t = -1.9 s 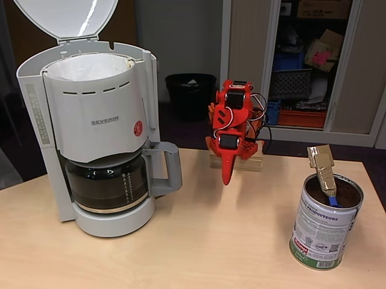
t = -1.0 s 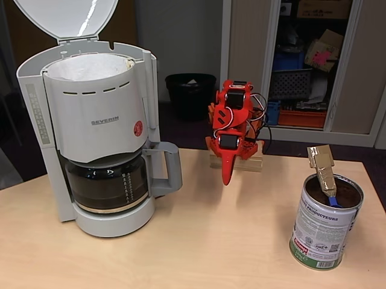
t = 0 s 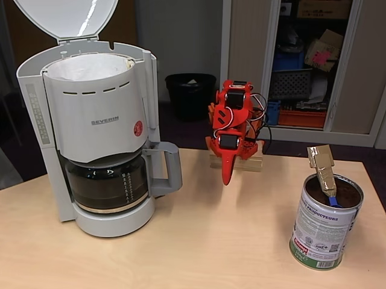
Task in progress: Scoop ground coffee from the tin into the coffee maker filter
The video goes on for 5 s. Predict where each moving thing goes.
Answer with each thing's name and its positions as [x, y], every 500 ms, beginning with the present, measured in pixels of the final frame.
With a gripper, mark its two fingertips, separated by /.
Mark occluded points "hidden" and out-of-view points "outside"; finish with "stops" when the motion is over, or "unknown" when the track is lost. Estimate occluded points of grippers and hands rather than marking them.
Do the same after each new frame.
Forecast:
gripper: [227, 184]/[227, 184] [220, 182]/[220, 182] [226, 183]/[226, 183] [260, 184]/[260, 184] [272, 178]/[272, 178] [283, 152]/[288, 145] [295, 161]/[302, 155] [315, 159]/[326, 154] [318, 161]/[329, 156] [324, 166]/[335, 162] [323, 174]/[333, 171]

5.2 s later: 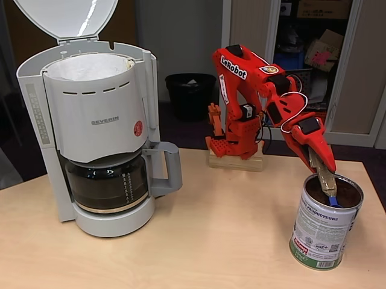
blue scoop with cardboard handle: [326, 178] [326, 177] [328, 172] [332, 162] [333, 161] [332, 160] [320, 158] [320, 162] [329, 170] [333, 168] [337, 161]
gripper: [323, 177]/[333, 174] [328, 175]/[329, 174] [330, 171]/[331, 171] [335, 155]/[336, 155] [327, 155]/[328, 155] [342, 154]/[343, 154] [327, 158]/[328, 158] [312, 158]/[313, 158] [328, 173]/[329, 174] [335, 168]/[336, 168] [337, 157]/[337, 157]

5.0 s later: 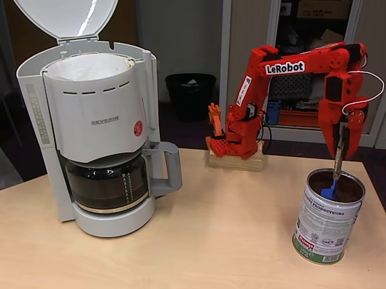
blue scoop with cardboard handle: [338, 160] [348, 163] [359, 165] [361, 162] [340, 154] [323, 149] [319, 154] [324, 162] [328, 153] [319, 153] [314, 158]
gripper: [338, 157]/[339, 157] [349, 162]/[349, 162] [361, 163]/[362, 163] [376, 159]/[376, 159] [362, 150]/[363, 150] [328, 144]/[328, 144] [321, 148]/[321, 148] [330, 163]/[331, 163] [332, 156]/[333, 156] [312, 147]/[313, 147] [304, 160]/[305, 160]

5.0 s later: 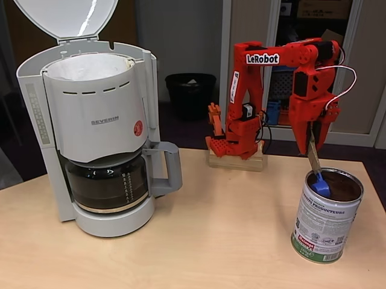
blue scoop with cardboard handle: [314, 158] [311, 160] [318, 155] [329, 157] [334, 156] [339, 155] [344, 154] [346, 156] [355, 158] [380, 157] [357, 145]
gripper: [304, 160]/[305, 160] [296, 164]/[297, 164] [305, 162]/[305, 162] [319, 167]/[320, 167] [332, 165]/[333, 165] [343, 164]/[343, 164] [350, 164]/[350, 164] [355, 166]/[356, 166] [362, 168]/[363, 168] outside outside

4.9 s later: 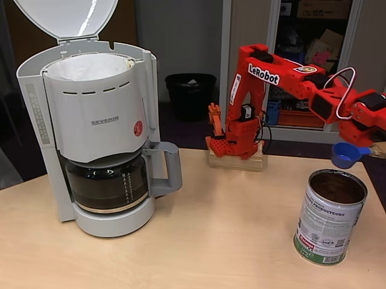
blue scoop with cardboard handle: [373, 152] [293, 118] [211, 79] [139, 63] [114, 49] [88, 32] [77, 22] [89, 17] [114, 15] [177, 12] [239, 19]
gripper: outside [329, 141]/[329, 140] [217, 86]/[217, 85] [132, 67]/[132, 66] [105, 53]/[104, 53] [76, 26]/[76, 26] outside outside outside [160, 9]/[160, 8] [256, 10]/[256, 9]

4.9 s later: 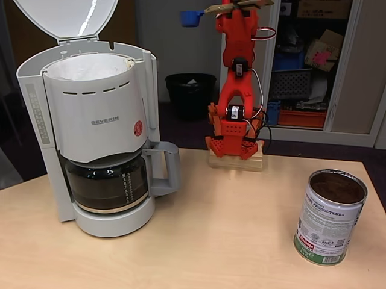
blue scoop with cardboard handle: [227, 9] [286, 61] [329, 95] [355, 110] [375, 132] [375, 144] [374, 162] [370, 176] [370, 177] [367, 177] [367, 181]
gripper: [241, 6]/[241, 5] [308, 67]/[308, 67] [353, 96]/[353, 96] [385, 113]/[385, 112] outside outside outside outside outside outside outside

